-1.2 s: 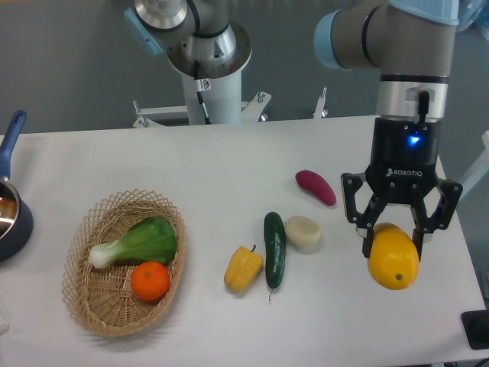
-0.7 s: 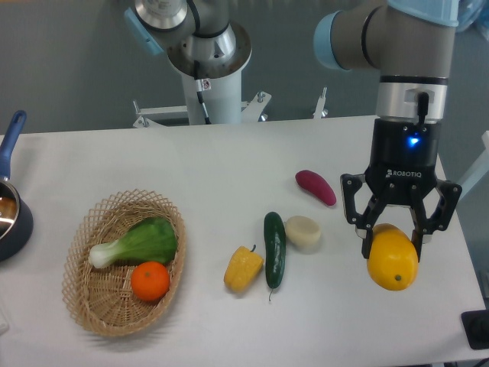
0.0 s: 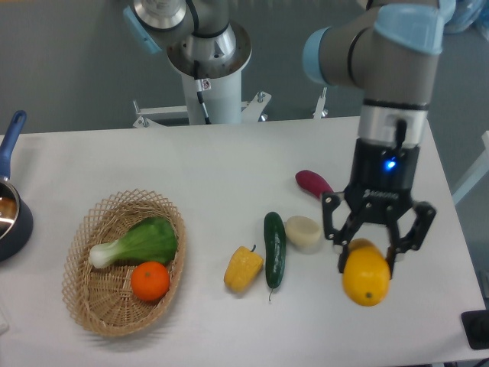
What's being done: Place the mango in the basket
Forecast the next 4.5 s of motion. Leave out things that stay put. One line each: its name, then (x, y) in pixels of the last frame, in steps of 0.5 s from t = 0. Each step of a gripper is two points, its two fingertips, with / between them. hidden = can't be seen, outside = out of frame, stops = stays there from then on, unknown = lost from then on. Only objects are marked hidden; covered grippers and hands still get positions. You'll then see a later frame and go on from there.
yellow mango: (365, 273) (277, 276) (214, 273) (150, 270) (100, 270) (101, 280) (101, 290) (102, 296) (105, 290) (108, 287)
gripper: (379, 271)/(368, 270) (295, 280)/(286, 278) (209, 241)/(202, 238) (154, 246)/(146, 243) (113, 278)/(102, 274) (109, 303)/(100, 299) (119, 308)/(101, 300) (137, 311)/(95, 294) (147, 310)/(100, 292) (296, 277)/(240, 274)

